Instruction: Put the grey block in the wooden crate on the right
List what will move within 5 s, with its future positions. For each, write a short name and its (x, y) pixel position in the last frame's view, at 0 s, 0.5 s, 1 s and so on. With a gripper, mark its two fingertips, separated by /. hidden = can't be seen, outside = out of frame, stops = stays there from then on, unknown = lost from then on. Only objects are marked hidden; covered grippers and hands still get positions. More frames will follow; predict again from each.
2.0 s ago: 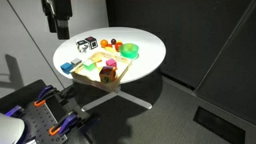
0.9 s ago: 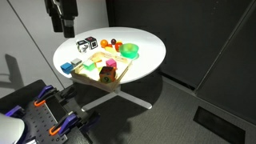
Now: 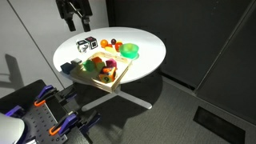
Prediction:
gripper: (87, 32)/(74, 32) (89, 38)/(76, 36) (89, 41)/(77, 38) (90, 41)/(77, 38) (89, 42)/(76, 39) (84, 46)/(71, 43) (80, 51)/(67, 49) (76, 55)/(65, 53) (79, 56)/(68, 54) (80, 57)/(70, 55) (79, 59)/(69, 57)

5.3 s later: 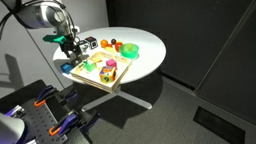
grey block: (76, 63) (76, 63) (76, 63) (76, 63) (76, 63) (76, 62) (75, 60) (75, 56) (76, 56) (78, 60) (83, 68)
gripper: (79, 60)/(69, 58) (79, 62)/(70, 60) (80, 62)/(70, 61) (79, 63)/(70, 61) (79, 64)/(71, 62) (78, 64)/(72, 63) (77, 61)/(71, 61) (76, 57)/(70, 56) (76, 56)/(70, 55) (78, 61)/(72, 60) (79, 62)/(71, 60)

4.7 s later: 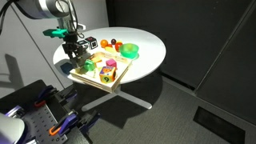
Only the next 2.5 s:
grey block: (78, 62) (85, 71) stops
gripper: (78, 63)/(72, 61) (80, 60)/(70, 58) (78, 50)/(68, 49) (74, 40)/(63, 40) (69, 35)/(58, 34) (63, 34)/(53, 32)

